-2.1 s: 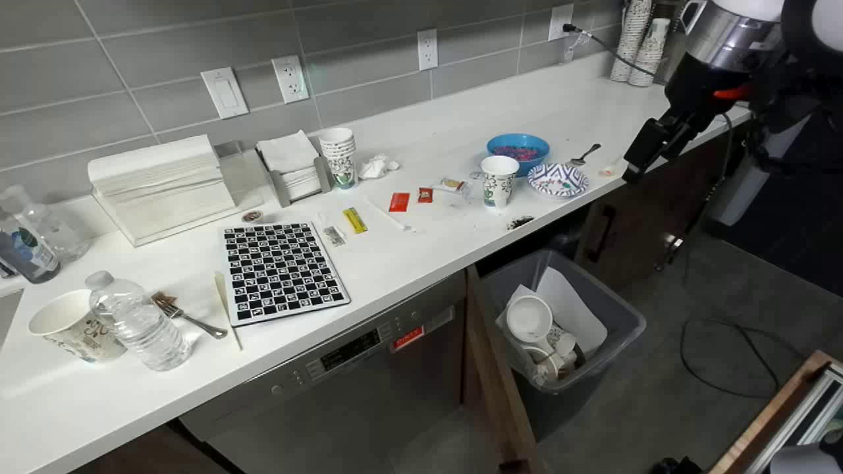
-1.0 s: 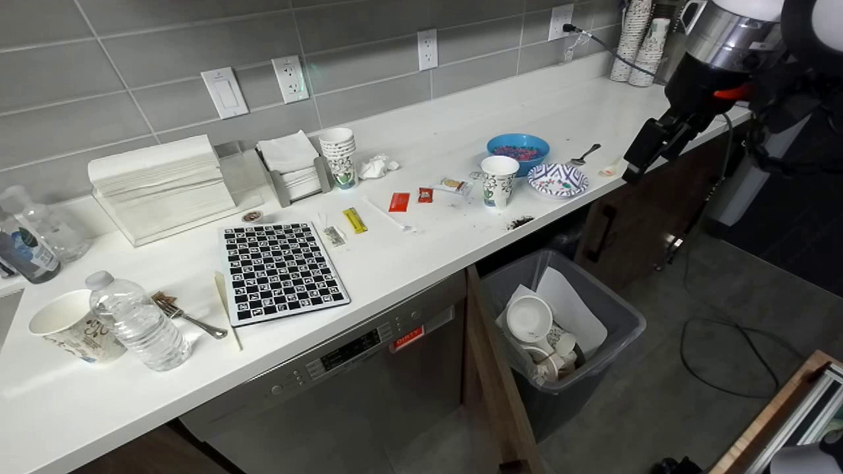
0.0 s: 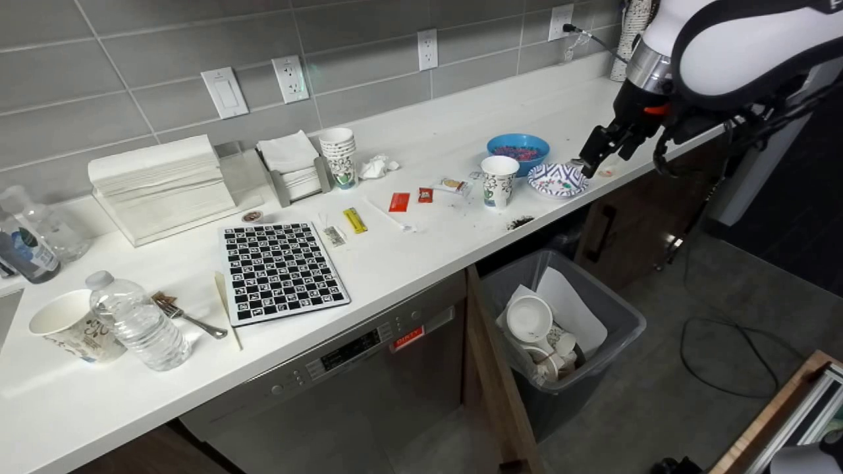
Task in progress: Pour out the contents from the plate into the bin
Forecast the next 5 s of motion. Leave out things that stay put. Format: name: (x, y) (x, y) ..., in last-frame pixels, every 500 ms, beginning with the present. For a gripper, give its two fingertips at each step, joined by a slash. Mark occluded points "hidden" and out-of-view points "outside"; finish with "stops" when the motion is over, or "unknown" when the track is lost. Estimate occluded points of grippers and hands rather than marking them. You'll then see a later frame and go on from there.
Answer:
purple patterned paper plate: (558, 180) (558, 180) (558, 180) (558, 180) (558, 180) (558, 180) (556, 181) (555, 181) (553, 182) (551, 182) (577, 183)
gripper: (622, 157)/(589, 174) (632, 150)/(600, 162) (631, 152)/(599, 163) (623, 173)/(594, 174) (600, 175)/(576, 171) (591, 179)/(567, 175) (585, 180)/(570, 177) (584, 181)/(568, 178) (572, 182)/(567, 182) (570, 182)/(568, 182) (597, 179)/(594, 179)

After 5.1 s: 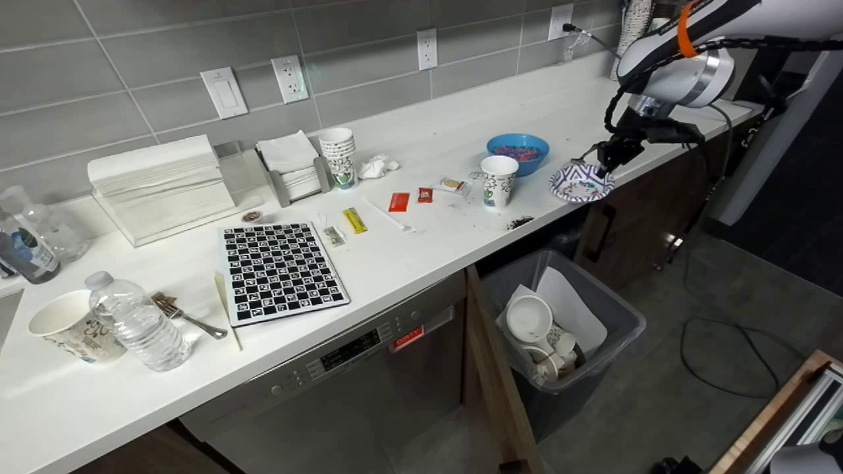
purple patterned paper plate: (581, 183) (599, 195) (614, 208) (622, 208) (622, 199) (618, 189) (603, 179) (593, 176) (598, 180) (632, 182) (665, 179)
gripper: (602, 178)/(600, 178) (623, 180)/(620, 181) (626, 186)/(624, 188) (628, 179)/(627, 182) (626, 167)/(625, 170) (620, 154)/(619, 158) (593, 144)/(593, 148) (580, 142)/(580, 146) (597, 147)/(596, 151) (645, 149)/(642, 153) (704, 154)/(700, 156)

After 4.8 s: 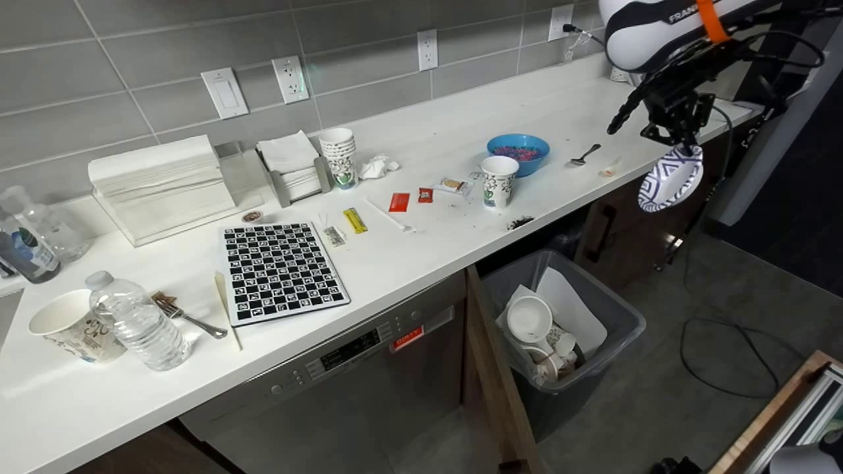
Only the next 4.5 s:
purple patterned paper plate: (670, 179) (655, 178) (602, 167) (578, 166) (569, 172) (566, 180) (562, 183) stops
gripper: (692, 150)/(688, 153) (685, 160)/(680, 161) (631, 159)/(627, 159) (600, 161)/(597, 160) (595, 174)/(592, 173) (590, 179)/(588, 179) (587, 182)/(584, 181) (582, 184)/(579, 184) (594, 179)/(576, 174) (620, 153)/(588, 153)

